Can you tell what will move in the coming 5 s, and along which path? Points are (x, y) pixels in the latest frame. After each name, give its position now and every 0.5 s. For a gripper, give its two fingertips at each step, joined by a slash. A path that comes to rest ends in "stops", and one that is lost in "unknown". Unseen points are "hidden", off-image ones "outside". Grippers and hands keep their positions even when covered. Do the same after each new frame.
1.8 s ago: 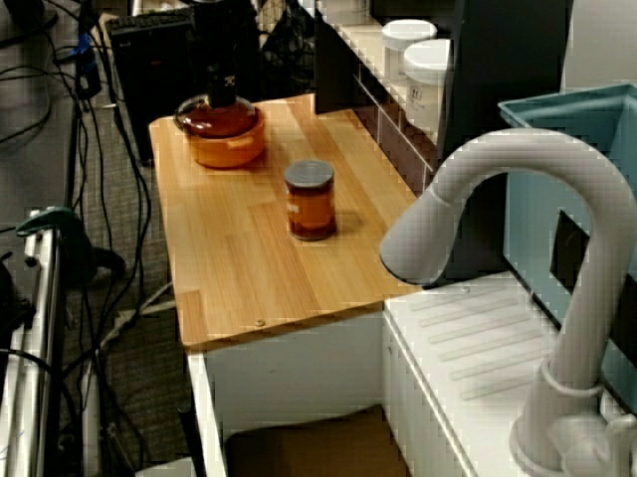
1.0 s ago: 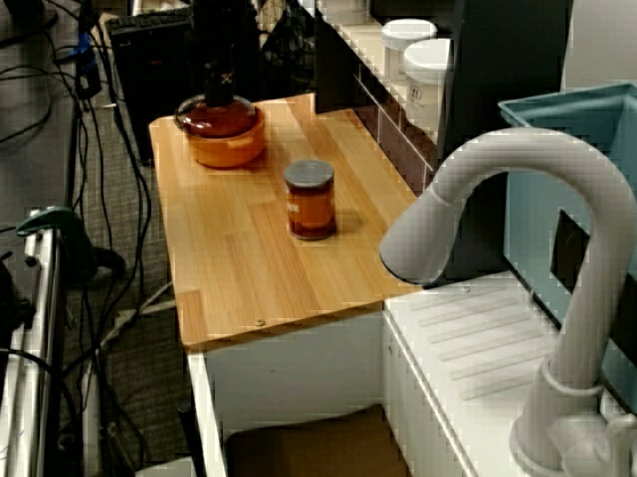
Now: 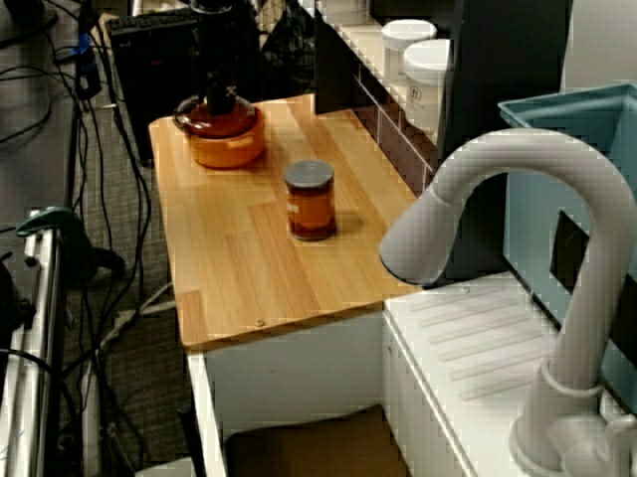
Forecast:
brown glass lid with yellow knob: (215, 116) (211, 112) (198, 93) (193, 94) (204, 126) (208, 158) (206, 176) (209, 189) (215, 199) stops
black robot gripper: (221, 112)/(214, 101) (216, 106)/(212, 98) (203, 85)/(199, 79) (196, 85)/(193, 78) (205, 120)/(202, 112) (208, 154)/(206, 145) (206, 172)/(205, 162) (210, 185)/(209, 174) (214, 195)/(214, 178) (210, 193)/(222, 166) (216, 174)/(248, 150)

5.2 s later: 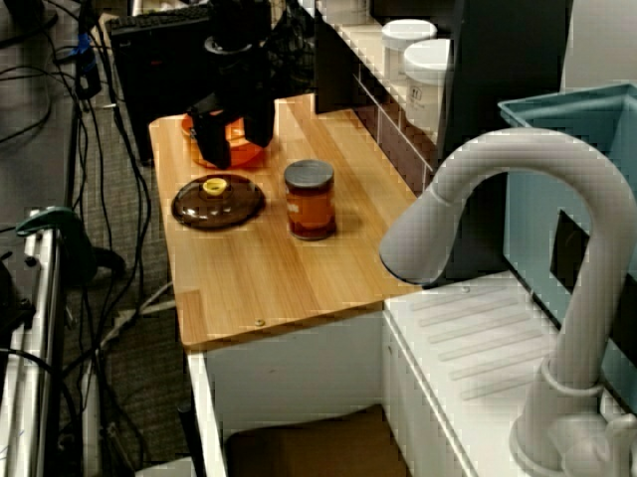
orange-labelled tin can: (310, 200) (310, 200) (310, 200) (310, 200) (310, 200) (309, 200) (309, 202) (309, 212) stops
black robot gripper: (218, 166)/(259, 144) (234, 158)/(275, 140) (258, 164)/(296, 146) (254, 168)/(296, 154) (268, 174)/(308, 161) (274, 177)/(313, 166) (264, 193)/(306, 179) (251, 204)/(293, 192) (235, 207)/(279, 196) (223, 198)/(262, 183) (211, 191)/(244, 170)

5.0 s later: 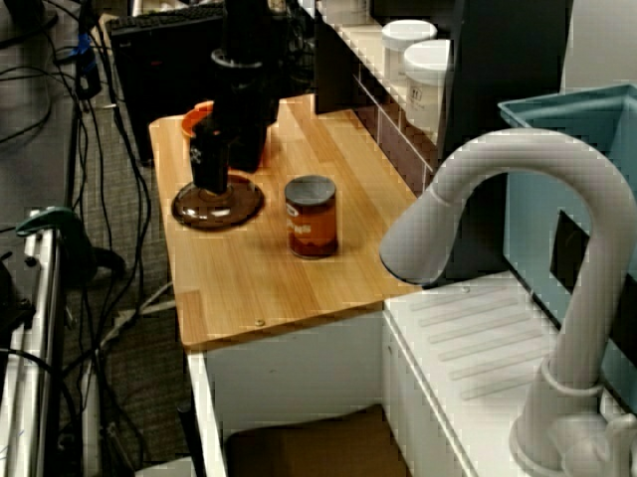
orange-labelled tin can: (312, 217) (312, 217) (312, 217) (312, 217) (312, 217) (312, 217) (312, 217) (294, 220) (267, 220) (242, 214) (236, 214)
black robot gripper: (211, 191)/(244, 170) (249, 155)/(272, 135) (282, 157)/(282, 134) (298, 165)/(285, 146) (318, 179)/(300, 160) (350, 189)/(324, 170) (363, 205)/(335, 183) (335, 228)/(310, 204) (303, 231)/(281, 205) (274, 214)/(257, 189) (259, 194)/(243, 171)

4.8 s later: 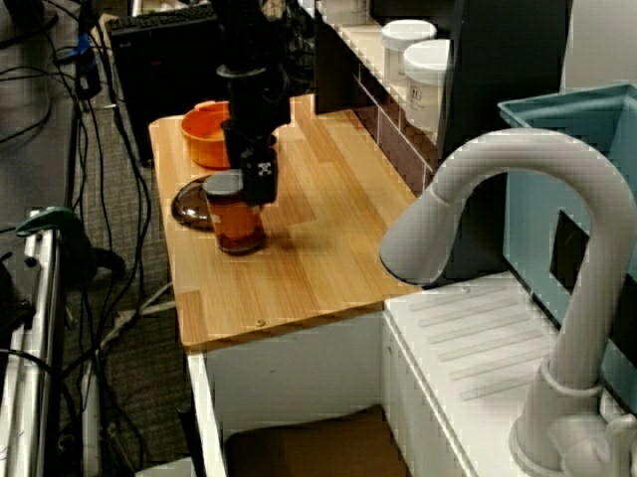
orange-labelled tin can: (234, 212) (238, 217) (239, 218) (239, 218) (239, 218) (239, 218) (239, 218) (239, 218) (248, 222) (271, 232) (294, 241)
black robot gripper: (260, 203)/(244, 177) (257, 182)/(242, 163) (257, 162)/(241, 146) (222, 131)/(217, 113) (184, 136)/(193, 115) (160, 176)/(173, 149) (165, 199)/(186, 171) (179, 218)/(207, 189) (202, 234)/(230, 205) (230, 249)/(255, 219) (258, 263)/(280, 233)

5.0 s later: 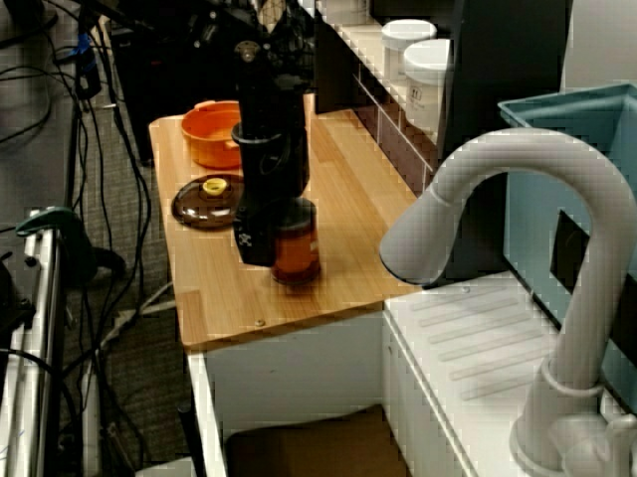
orange-labelled tin can: (294, 241) (310, 255) (314, 247) (347, 223) (369, 220) (375, 222) stops
black robot gripper: (258, 263)/(280, 233) (276, 279)/(300, 247) (269, 272)/(294, 237) (250, 249)/(271, 216) (230, 214)/(247, 188) (217, 172)/(230, 148) (205, 142)/(220, 120) (190, 123)/(212, 104) (176, 133)/(205, 114) (179, 143)/(205, 124) (190, 142)/(204, 129)

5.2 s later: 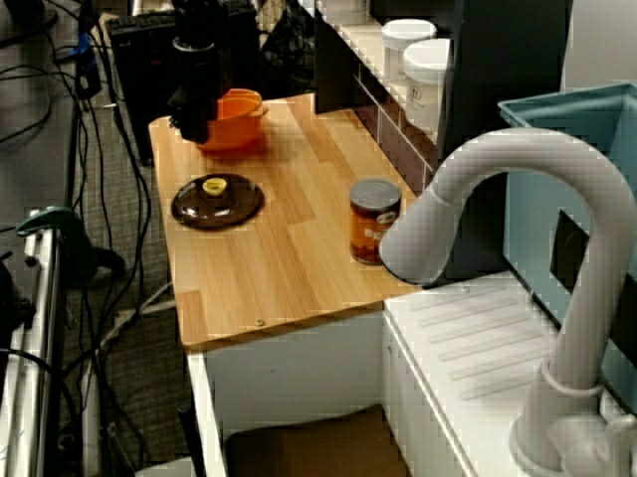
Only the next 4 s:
orange pot: (224, 120) (217, 109) (219, 83) (226, 65) (235, 42) (235, 36) (233, 47) (231, 101) (230, 154)
black robot gripper: (195, 141)/(204, 130) (193, 125)/(202, 116) (195, 98)/(204, 89) (199, 83)/(208, 75) (204, 64)/(213, 55) (202, 59)/(211, 51) (196, 72)/(205, 62) (192, 126)/(201, 115) (187, 181)/(197, 169)

